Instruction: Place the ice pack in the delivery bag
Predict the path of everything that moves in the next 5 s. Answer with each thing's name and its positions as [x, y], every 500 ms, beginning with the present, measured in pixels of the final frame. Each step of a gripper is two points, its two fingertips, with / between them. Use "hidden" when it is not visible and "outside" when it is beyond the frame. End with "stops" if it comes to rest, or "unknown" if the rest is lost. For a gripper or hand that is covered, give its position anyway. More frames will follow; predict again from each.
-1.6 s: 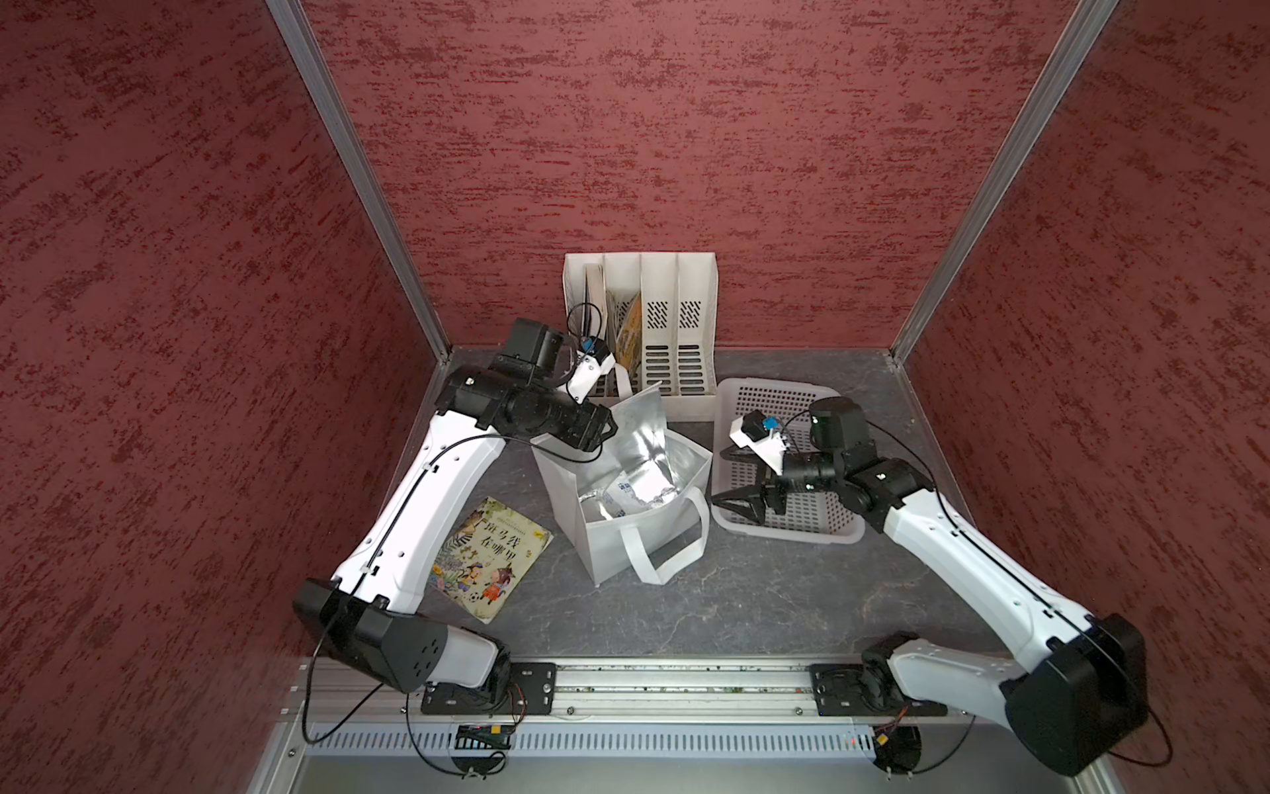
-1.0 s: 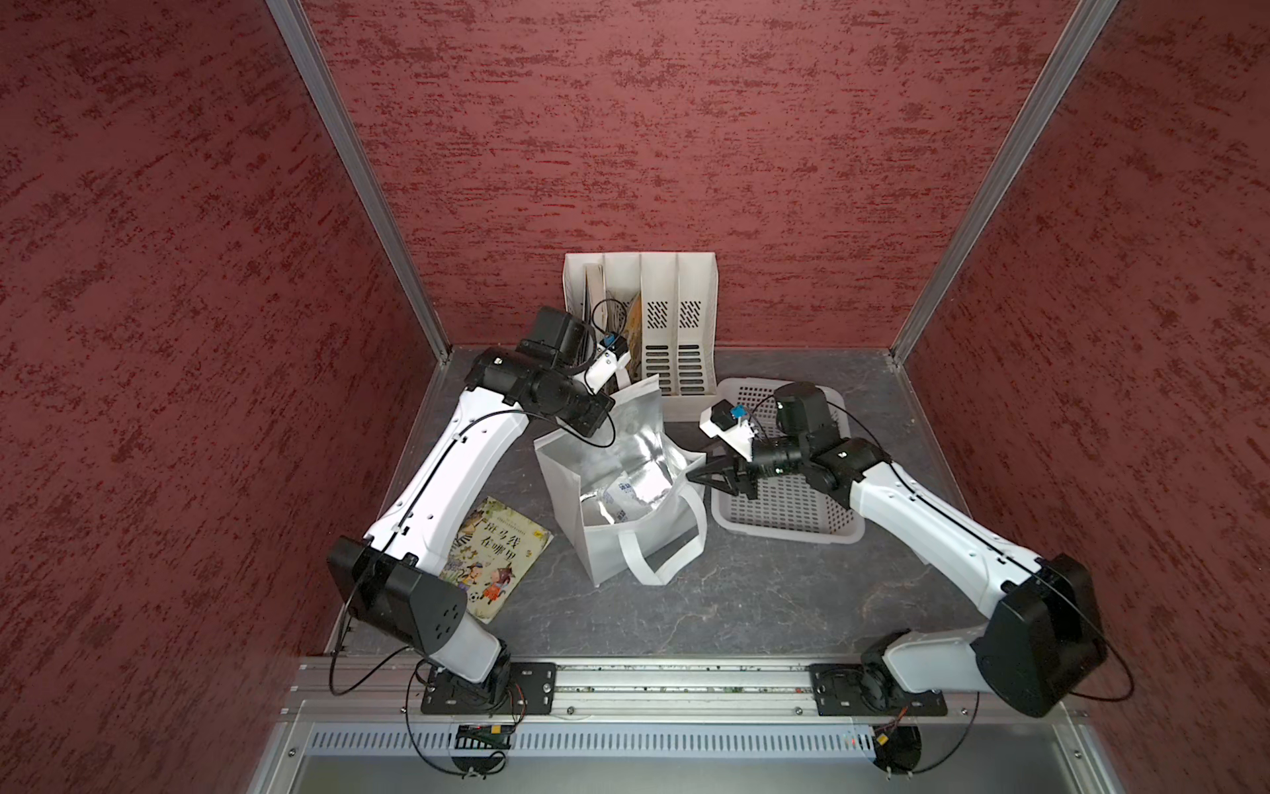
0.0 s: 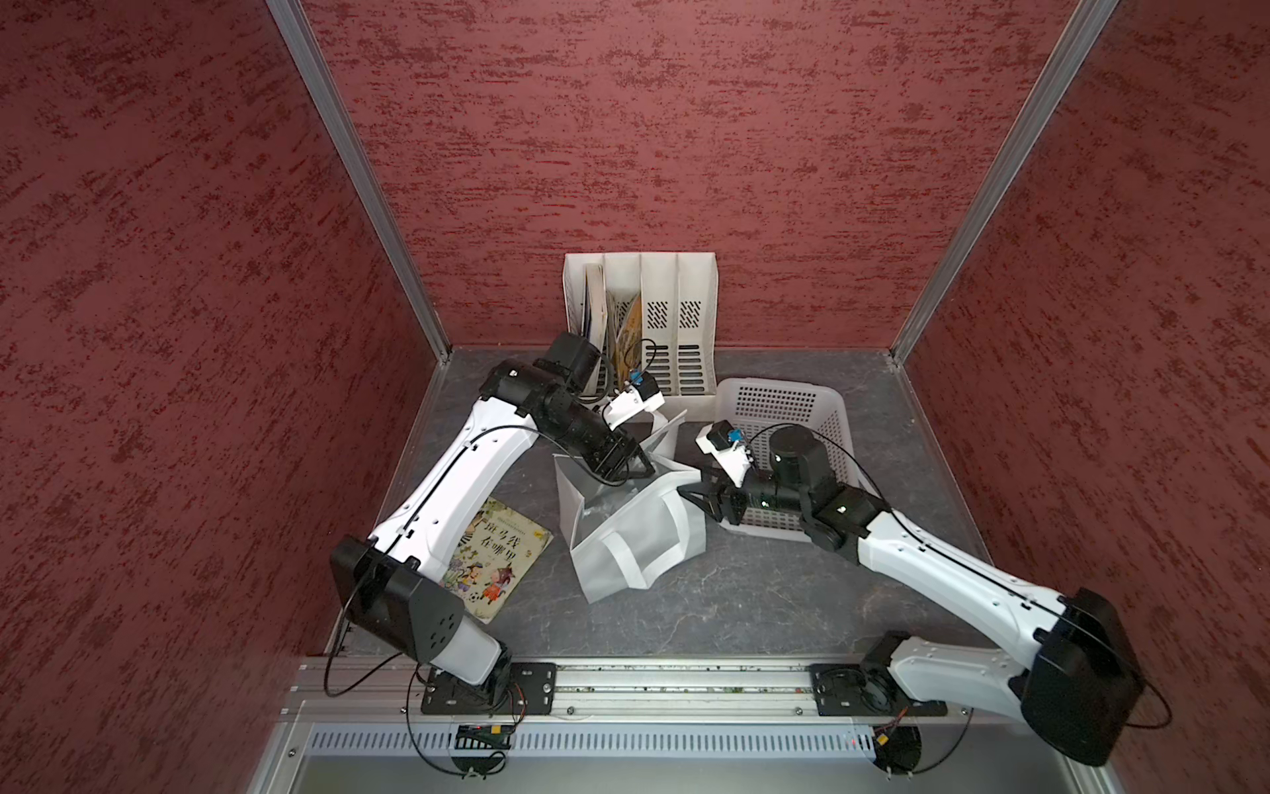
white insulated delivery bag: [627, 514] [627, 518] [627, 520] [628, 526] [630, 533] [631, 540] [631, 540] [631, 538] [637, 535] stops
robot's left gripper: [637, 455]/[651, 474] [638, 458]/[659, 491] [630, 465]/[633, 471] [643, 484]/[643, 486] [648, 493]/[649, 497] [646, 492]/[648, 501] [650, 491]/[651, 492] [648, 481]/[649, 482] [658, 480]/[658, 481] [667, 472]/[676, 491] [663, 479]/[671, 497]
robot's right gripper: [678, 490]/[693, 466] [673, 475]/[688, 444] [672, 470]/[678, 451] [683, 496]/[697, 448] [675, 494]/[682, 455] [675, 493]/[678, 465] [670, 504]/[674, 457] [693, 509]/[700, 463] [687, 506]/[687, 504] stops

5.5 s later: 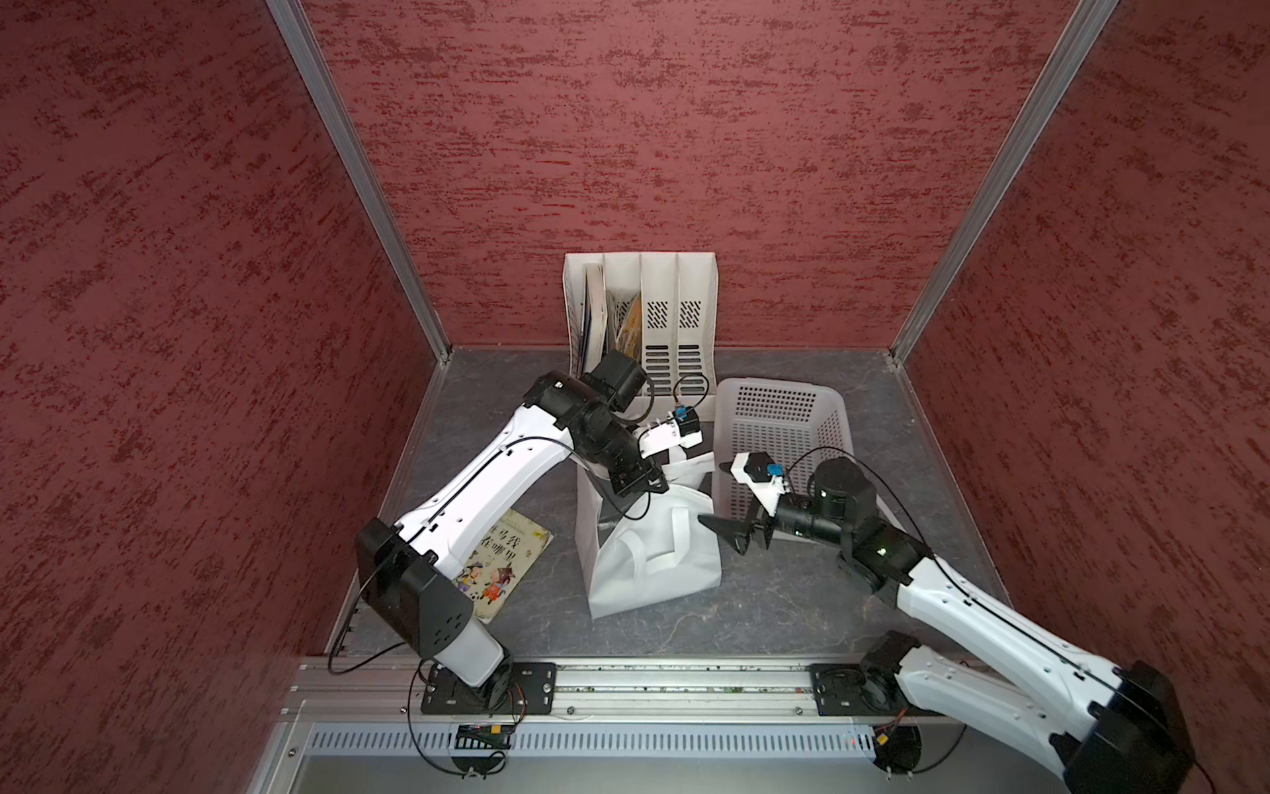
white insulated delivery bag: [647, 540] [648, 540] [648, 538] [650, 532] [656, 525] [661, 527] [664, 531] [671, 526] [675, 526] [672, 524] [662, 518]
robot's left gripper: [664, 488]/[665, 490] [666, 497]/[667, 499] [667, 492]/[669, 501] [601, 417]/[628, 465] [565, 448]/[594, 480] [618, 466]/[619, 472] [622, 483]/[622, 484] [616, 480]/[624, 520] [623, 493]/[628, 536] [626, 483]/[642, 515] [622, 491]/[623, 493]
robot's right gripper: [699, 517]/[720, 469] [683, 509]/[695, 461] [685, 492]/[688, 478] [694, 487]/[694, 485] [697, 482]/[697, 480] [697, 479]/[700, 468] [696, 485]/[700, 470] [710, 476]/[711, 474] stops

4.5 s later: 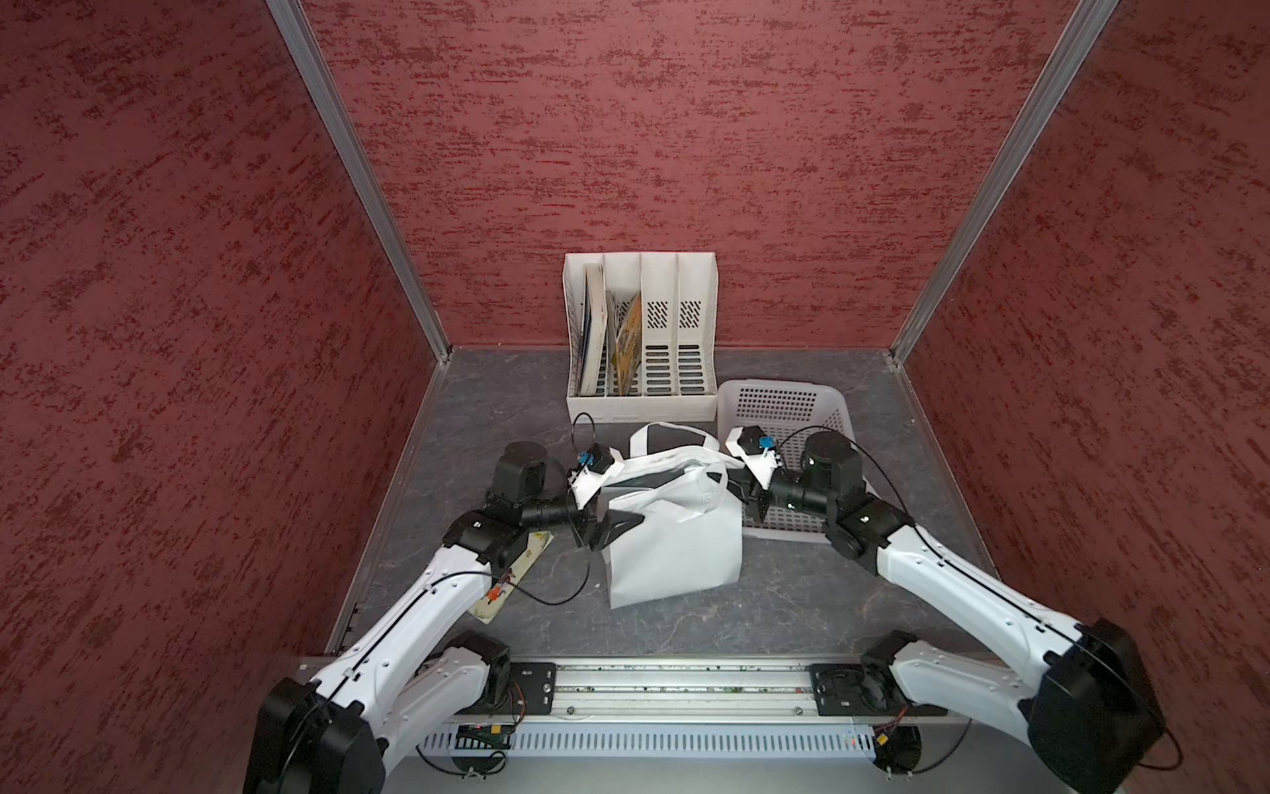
robot's left gripper: [626, 483]/[642, 518] [623, 492]/[624, 494] [614, 476]/[619, 488] [611, 464]/[620, 490] [615, 477]/[616, 478] [616, 478]/[617, 480] [597, 454]/[607, 483] [578, 360]/[602, 379] [620, 407]/[638, 423] [627, 443]/[645, 460] [630, 445]/[653, 463]

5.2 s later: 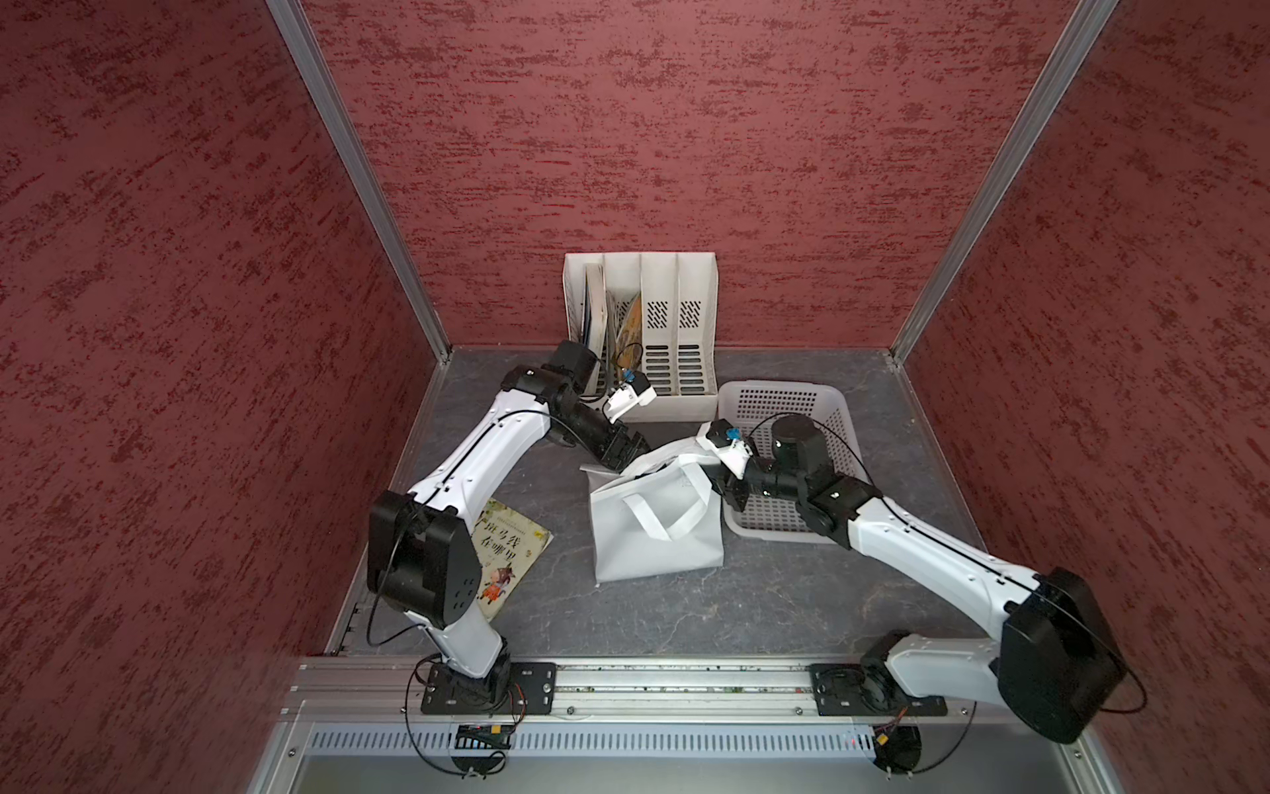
robot's left gripper: [635, 450]/[658, 467] [633, 441]/[661, 453] [561, 402]/[599, 423] [587, 463]/[607, 493] [608, 473]/[622, 522] [611, 456]/[621, 473] [616, 466]/[617, 466] [604, 443]/[613, 462] [595, 421]/[617, 452] [615, 426]/[619, 444] [615, 444]/[615, 449]

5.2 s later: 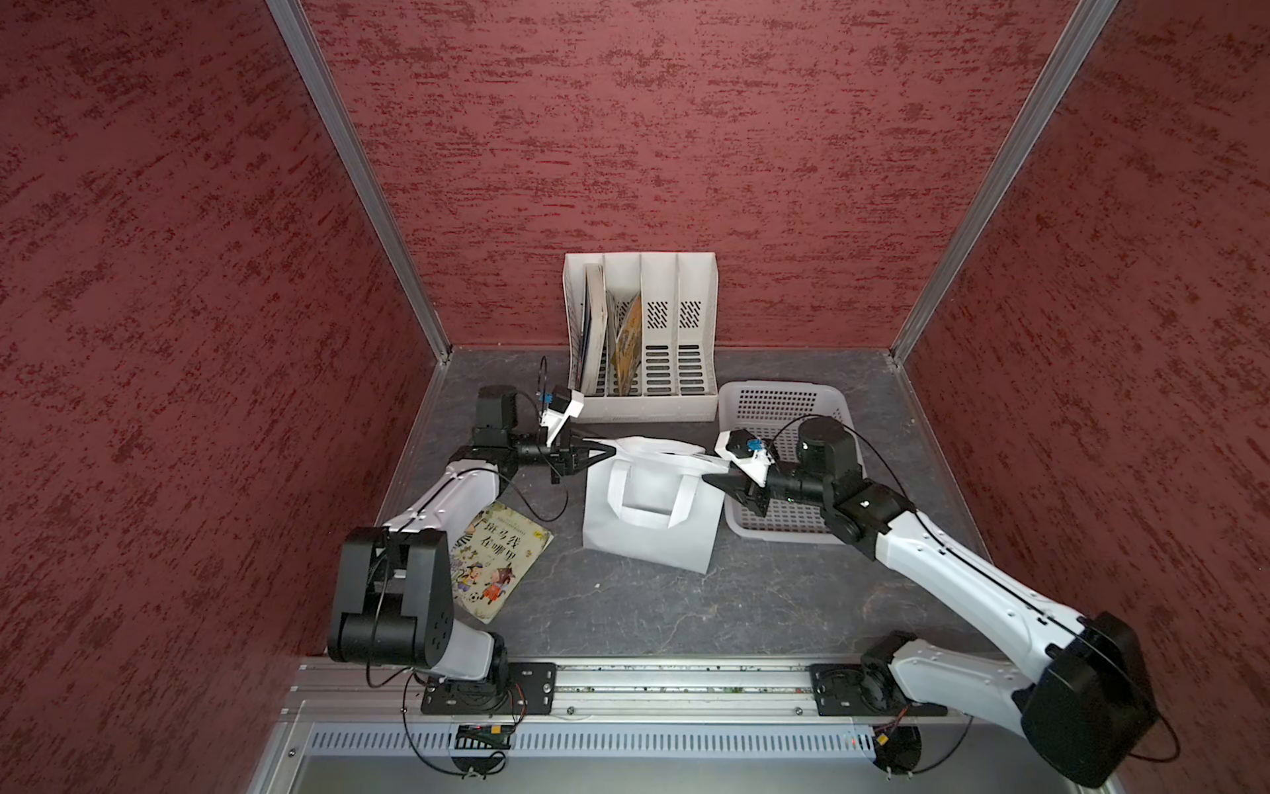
robot's left gripper: [615, 445]/[615, 450] [605, 439]/[605, 444] [614, 441]/[614, 445] [613, 443]/[613, 447] [614, 440]/[614, 444] [614, 440]/[614, 445] [599, 433]/[601, 451] [559, 380]/[576, 396] [607, 369]/[633, 385] [618, 416]/[640, 430] [624, 422]/[645, 436]

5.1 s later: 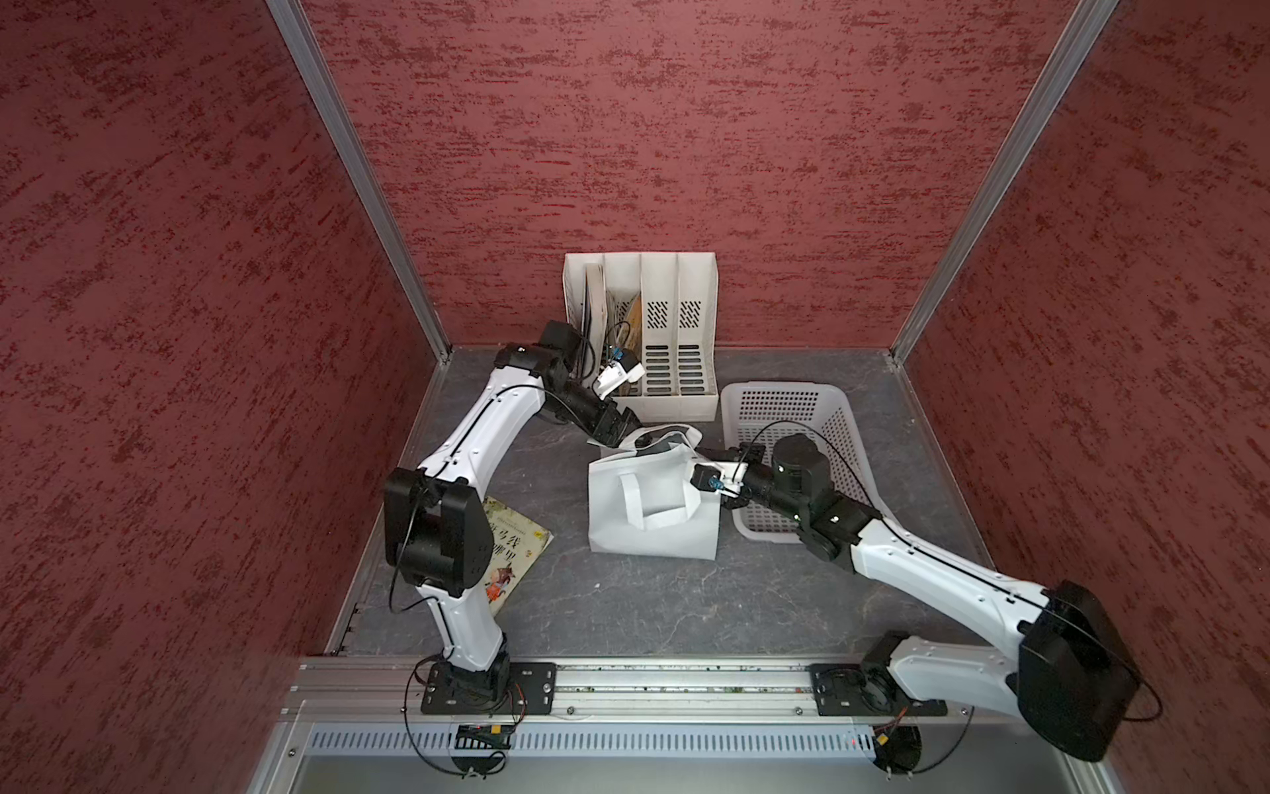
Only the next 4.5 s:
robot's left gripper: [627, 426]/[649, 441] [633, 435]/[657, 457] [554, 381]/[594, 402] [594, 437]/[617, 480] [606, 453]/[615, 469] [609, 438]/[611, 442] [596, 407]/[611, 440] [606, 415]/[614, 455] [618, 437]/[617, 447] [618, 440]/[617, 449]
robot's right gripper: [694, 459]/[697, 450] [693, 463]/[694, 461] [693, 457]/[693, 455] [690, 451]/[691, 449] [689, 457]/[692, 447] [679, 447]/[679, 446] [681, 464]/[682, 462] [685, 475]/[685, 473] [689, 472]/[690, 464] [701, 456]/[711, 417]

